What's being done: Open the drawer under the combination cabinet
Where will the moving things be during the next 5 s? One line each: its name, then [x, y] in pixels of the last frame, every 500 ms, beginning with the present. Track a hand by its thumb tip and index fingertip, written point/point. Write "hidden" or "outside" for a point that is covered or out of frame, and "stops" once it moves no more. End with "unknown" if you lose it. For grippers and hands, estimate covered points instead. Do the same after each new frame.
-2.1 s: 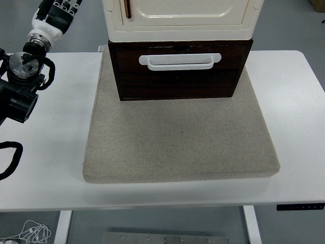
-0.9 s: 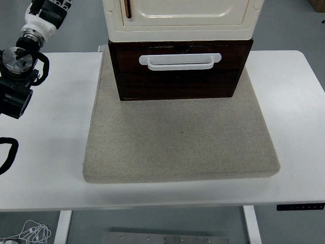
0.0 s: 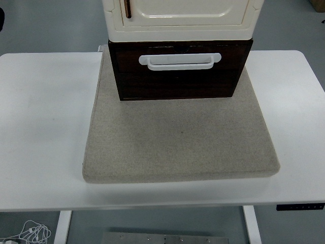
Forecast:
black and white robot hand: outside outside outside outside [183, 56]/[215, 7] [170, 94]/[201, 55] [172, 91]/[197, 55] [174, 91]/[195, 56] [176, 90]/[195, 56] [174, 92]/[193, 58] [176, 93]/[194, 59]

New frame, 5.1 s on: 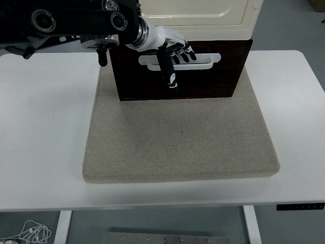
dark wooden drawer with white handle: [180, 59] [180, 60] [180, 61] [181, 62] [181, 64] [182, 66] [182, 66] [182, 66] [182, 66] [182, 68] [182, 70]
black and white robot hand: [177, 93]/[195, 59] [177, 96]/[196, 64] [177, 97]/[196, 65] [177, 99]/[197, 67] [179, 101]/[201, 70] [181, 103]/[204, 72] [181, 104]/[205, 73] [181, 103]/[205, 73] [181, 104]/[205, 73] [182, 108]/[207, 78] [181, 111]/[208, 82]

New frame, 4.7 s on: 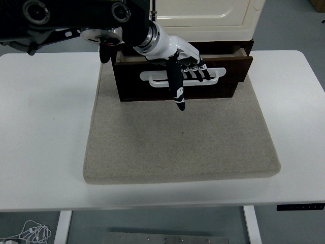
black and white robot hand: [183, 110]/[209, 79] [179, 112]/[208, 83] [178, 114]/[209, 85] [180, 109]/[210, 81] [177, 111]/[206, 82] [177, 113]/[206, 85] [178, 117]/[210, 89] [212, 89]/[250, 54] outside outside outside

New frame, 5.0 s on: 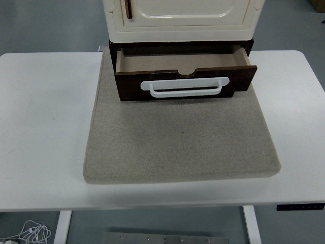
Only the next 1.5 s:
black and white robot hand: outside outside [43, 0]/[54, 0] [55, 0]/[67, 0]

